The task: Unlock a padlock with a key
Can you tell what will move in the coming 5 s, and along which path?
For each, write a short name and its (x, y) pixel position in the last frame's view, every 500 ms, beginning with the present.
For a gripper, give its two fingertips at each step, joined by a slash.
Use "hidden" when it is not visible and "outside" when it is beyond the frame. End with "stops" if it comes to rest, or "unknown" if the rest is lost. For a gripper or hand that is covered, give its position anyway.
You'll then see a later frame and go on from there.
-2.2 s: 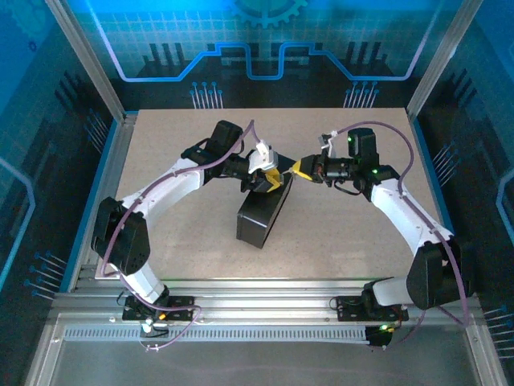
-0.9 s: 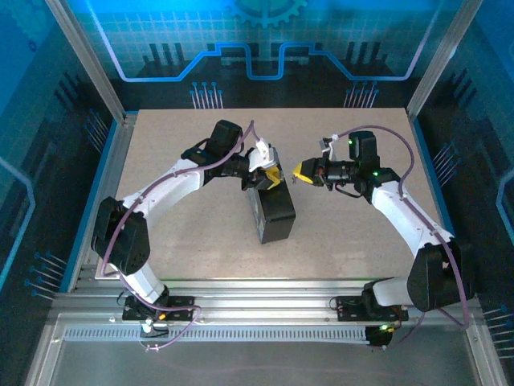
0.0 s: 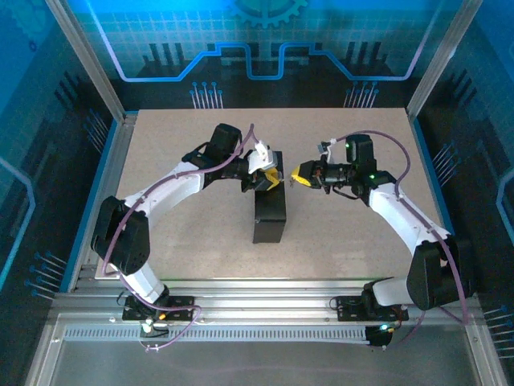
black box with Starry Night print: (269, 197) (268, 197) (268, 198) (267, 198) (268, 197) (268, 197) (265, 200) (264, 199) (263, 197) (260, 196) (258, 193)
small metal padlock: (278, 179) (278, 178) (278, 178) (279, 178) (278, 177) (277, 177) (275, 180) (275, 180) (274, 179) (271, 177) (268, 174)
small keys on a ring: (291, 180) (290, 179) (290, 177) (289, 176) (286, 175) (283, 175) (281, 180) (281, 180) (280, 179) (277, 178) (274, 176)
robot's right gripper: (295, 173)/(295, 173) (296, 172)/(296, 172) (295, 170)/(295, 170) (294, 169)/(294, 169) (290, 170)/(290, 170) (286, 171)/(286, 172) (305, 163)/(309, 165) (292, 177)/(294, 169) (284, 178)/(284, 171) (282, 175)/(282, 175) (276, 171)/(276, 171)

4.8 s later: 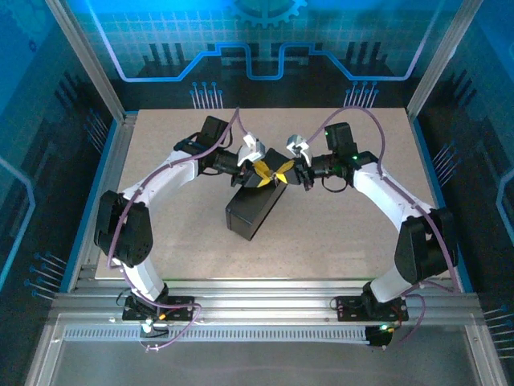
robot's right gripper: (278, 174)/(278, 174) (273, 170)/(273, 170) (278, 171)/(281, 172) (288, 178)/(291, 174) (283, 176)/(285, 165) (279, 176)/(280, 167) (275, 175)/(275, 174) (276, 172)/(276, 171) (287, 165)/(291, 160) (281, 179)/(284, 169) (279, 176)/(280, 169)

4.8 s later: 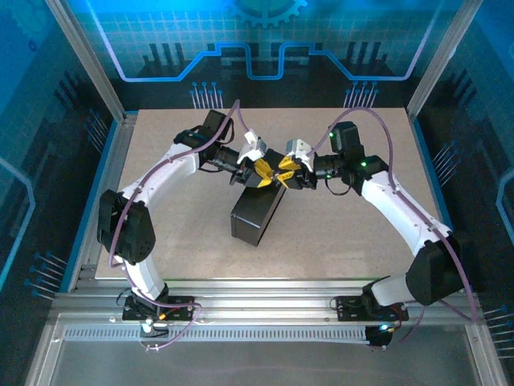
robot's right gripper: (280, 176)/(282, 166) (279, 174)/(279, 173) (276, 173)/(277, 173) (277, 173)/(277, 173) (279, 173)/(280, 175) (290, 153)/(294, 156) (289, 176)/(294, 166) (282, 177)/(284, 164) (279, 177)/(279, 169) (277, 174)/(277, 173) (278, 172)/(278, 172)

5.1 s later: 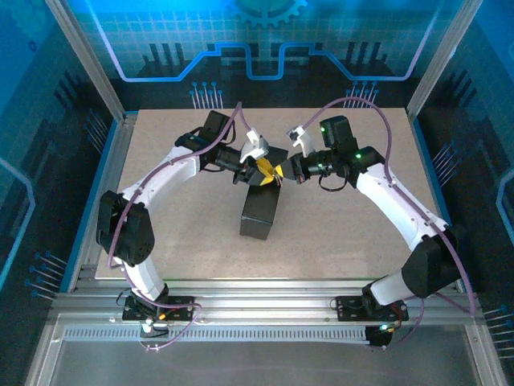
robot's right gripper: (280, 169)/(280, 169) (280, 165)/(281, 165) (281, 165)/(283, 167) (288, 160)/(295, 162) (287, 175)/(289, 163) (277, 174)/(278, 160) (277, 177)/(277, 160) (271, 179)/(270, 164) stops

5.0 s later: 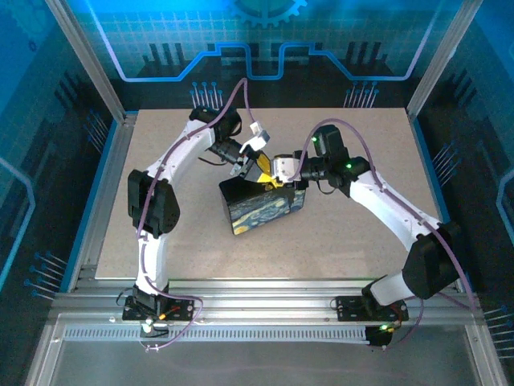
robot's right gripper: (274, 178)/(274, 165) (276, 182)/(277, 169) (267, 180)/(267, 167) (271, 179)/(271, 169) (271, 180)/(270, 167) (279, 179)/(279, 166) (292, 173)/(294, 160) (276, 179)/(277, 165) (273, 178)/(273, 165) (272, 177)/(271, 171) (272, 176)/(272, 172)

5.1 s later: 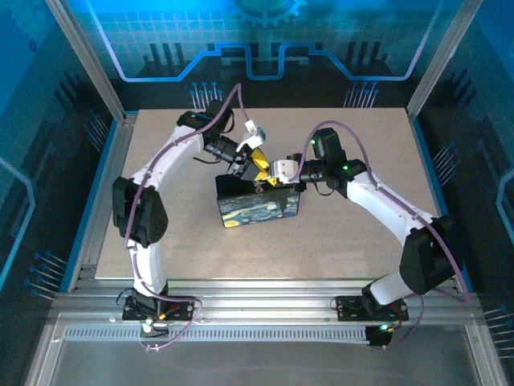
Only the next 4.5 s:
black box with Starry Night print: (258, 196) (257, 197) (250, 202) (244, 202) (238, 202) (236, 200) (241, 193) (247, 191) (253, 191) (253, 191)
small metal padlock: (263, 178) (261, 179) (253, 182) (246, 183) (239, 183) (237, 181) (243, 174) (248, 169) (267, 156) (318, 162)
small keys on a ring: (273, 178) (271, 178) (263, 181) (255, 182) (247, 182) (245, 181) (251, 175) (256, 170) (275, 158) hidden
robot's left gripper: (267, 166)/(266, 176) (239, 158)/(245, 168) (224, 159)/(233, 168) (221, 172)/(230, 179) (226, 167)/(233, 171) (188, 159)/(202, 158) (202, 174)/(210, 173) (212, 169)/(216, 169) (213, 169)/(220, 168) (211, 155)/(222, 155)
robot's right gripper: (272, 177)/(272, 173) (271, 177)/(272, 174) (263, 182)/(264, 179) (255, 182)/(256, 179) (249, 182)/(251, 180) (249, 180)/(251, 178) (254, 175)/(256, 173) (250, 173)/(252, 171) (265, 165)/(266, 163) (337, 163)/(339, 164)

